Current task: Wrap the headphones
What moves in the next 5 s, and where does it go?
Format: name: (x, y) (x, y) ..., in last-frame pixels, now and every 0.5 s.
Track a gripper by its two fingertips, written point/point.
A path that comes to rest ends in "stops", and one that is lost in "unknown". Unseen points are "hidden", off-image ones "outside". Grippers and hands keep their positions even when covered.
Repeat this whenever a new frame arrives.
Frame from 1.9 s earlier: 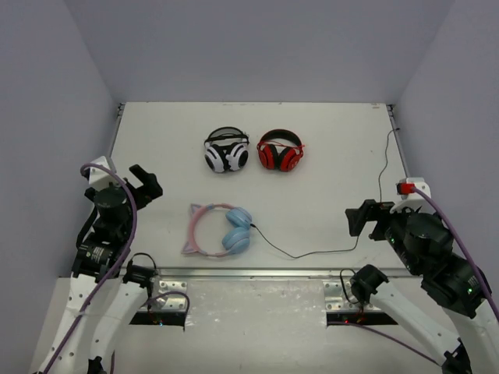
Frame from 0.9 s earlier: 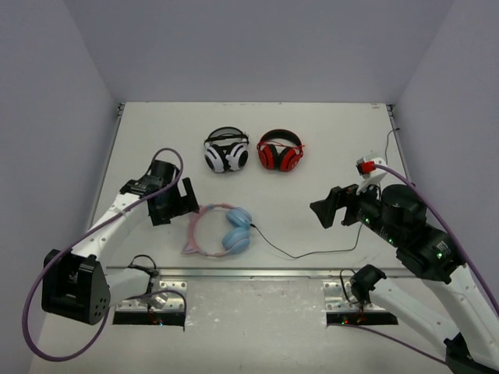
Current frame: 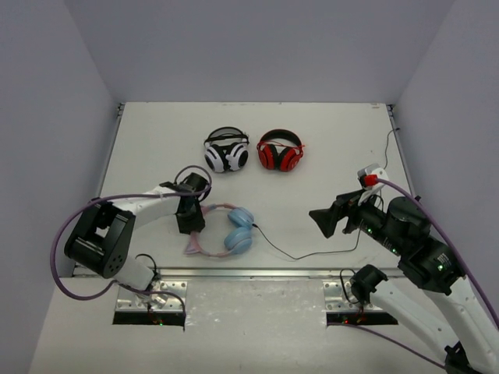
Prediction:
pink and blue cat-ear headphones: (221, 230) (225, 226) (221, 196) (210, 191) (196, 171) (188, 159) (206, 174) (239, 204) (257, 219) (260, 219) (258, 225)
thin black headphone cable: (356, 245) (358, 243) (347, 213) (329, 202) (318, 198) (321, 211) (326, 196) (310, 181) (289, 190) (287, 191) (284, 193)
robot's left gripper: (190, 232)/(198, 230) (194, 232)/(197, 231) (189, 199)/(192, 198) (171, 191)/(174, 191) (166, 174)/(169, 174) (148, 159)/(151, 159) (161, 171)/(164, 170) (208, 189)/(210, 190) (234, 204)/(236, 205) stops
robot's right gripper: (311, 211)/(336, 196) (311, 211)/(336, 196) (288, 211)/(309, 194) (267, 212)/(279, 187) (257, 221)/(263, 206) (270, 215)/(271, 215) (291, 186)/(292, 185) (274, 174)/(274, 173) (259, 175)/(259, 174) (269, 167)/(269, 166) (259, 175)/(260, 174)

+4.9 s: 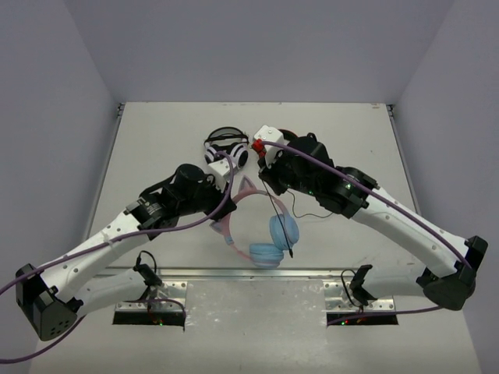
pink and blue cat-ear headphones: (258, 225) (260, 225) (262, 225) (253, 236) (252, 234) (248, 210) (239, 199) (227, 197) (208, 191) (204, 151) (209, 112)
thin black headphone cable: (284, 192) (287, 196) (290, 199) (287, 203) (289, 207) (291, 202) (286, 197) (274, 192) (258, 181) (248, 176) (239, 175)
robot's left gripper: (234, 205)/(236, 207) (237, 208)/(239, 210) (237, 208)/(239, 210) (231, 206)/(233, 209) (227, 203)/(229, 206) (208, 177)/(210, 178) (215, 172)/(217, 173) (192, 168)/(194, 168) (189, 153)/(190, 154) (186, 129)/(187, 128) (167, 120)/(169, 117)
robot's right gripper: (260, 174)/(261, 173) (259, 176)/(260, 176) (275, 172)/(275, 171) (274, 175)/(277, 174) (276, 181)/(277, 181) (275, 183)/(276, 182) (267, 195)/(267, 193) (270, 190)/(271, 189) (260, 204)/(261, 201) (253, 210)/(253, 209) (240, 218)/(241, 217)

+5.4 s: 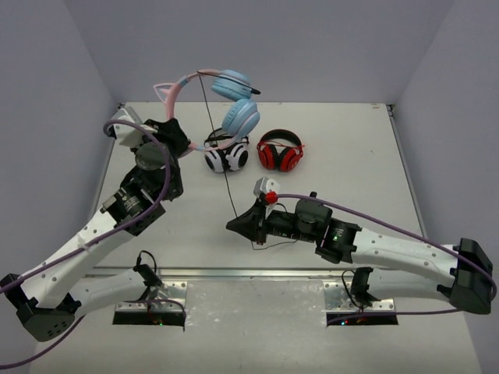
pink and blue cat-ear headphones: (213, 110) (220, 134) (235, 167) (245, 189) (251, 199) (258, 208) (260, 210) (256, 209) (253, 193) (246, 164) (237, 153)
thin black headphone cable: (226, 176) (228, 186) (240, 200) (253, 206) (260, 200) (263, 196) (265, 196) (262, 197) (254, 183) (244, 155) (242, 146)
robot's left gripper: (167, 121)/(170, 118) (173, 140)/(177, 138) (193, 164)/(196, 163) (211, 187)/(214, 188) (211, 192)/(214, 192) (216, 193)/(219, 194) (222, 194)/(225, 195) (218, 186)/(221, 188) (212, 169)/(215, 170) (195, 141)/(199, 142) (189, 132)/(193, 132)
robot's right gripper: (226, 226)/(227, 225) (227, 220)/(227, 219) (239, 202)/(239, 201) (250, 185)/(250, 184) (274, 152)/(275, 150) (287, 150)/(288, 149) (283, 155)/(284, 154) (271, 166)/(272, 164) (253, 158)/(256, 153) (246, 166)/(247, 164) (243, 181)/(243, 181)

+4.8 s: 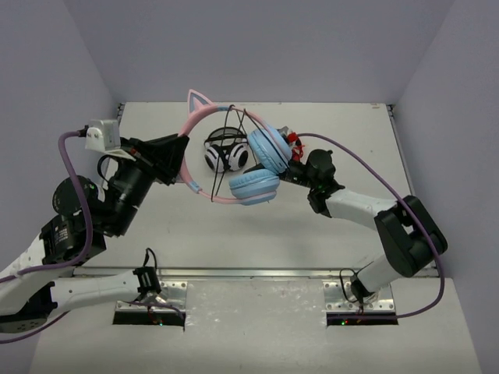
pink and blue cat-ear headphones: (237, 153) (238, 154) (233, 166) (239, 136) (245, 122) (236, 134) (250, 193) (267, 237) (261, 263) (256, 254) (250, 242)
thin black headphone cable: (239, 144) (246, 148) (246, 156) (242, 136) (246, 133) (236, 146) (245, 199) (261, 242) (258, 257) (255, 248) (251, 238)
robot's left gripper: (185, 134)/(189, 134) (186, 136)/(190, 136) (180, 147)/(184, 147) (186, 129)/(189, 128) (194, 123)/(198, 121) (192, 132)/(196, 130) (210, 187)/(213, 187) (239, 219)/(241, 220) (243, 233)/(245, 235) (234, 222)/(237, 224) (233, 209)/(235, 211)
robot's right gripper: (244, 173)/(244, 172) (274, 167)/(274, 167) (289, 162)/(290, 162) (259, 182)/(259, 182) (238, 206)/(238, 205) (230, 207)/(231, 206) (243, 227)/(244, 226) (255, 234)/(255, 233) (266, 222)/(266, 219) (269, 219)/(270, 218) (271, 216)/(271, 214)

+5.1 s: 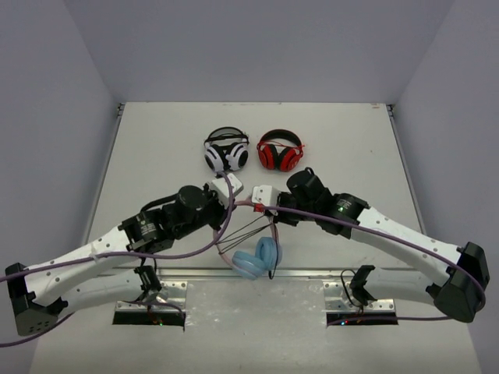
pink and blue cat-ear headphones: (249, 240) (251, 226) (249, 220) (244, 214) (240, 221) (231, 219) (224, 216) stops
thin black headphone cable: (250, 237) (252, 223) (250, 217) (245, 211) (244, 218) (235, 215) (228, 211) stops
robot's left gripper: (232, 201)/(235, 204) (241, 186)/(242, 189) (247, 185)/(248, 187) (245, 177)/(246, 179) (241, 187)/(241, 189) (227, 184)/(227, 186) (225, 191)/(225, 193) (219, 181)/(226, 190) (207, 175)/(220, 183) (125, 161)/(156, 150) (109, 184)/(141, 170)
robot's right gripper: (271, 213)/(272, 211) (280, 207)/(280, 206) (280, 207)/(281, 204) (279, 212)/(280, 206) (283, 218)/(296, 191) (289, 216)/(310, 195) (290, 214)/(312, 194) (290, 215)/(312, 195) (290, 214)/(312, 193) (311, 206)/(341, 197) (342, 204)/(376, 202)

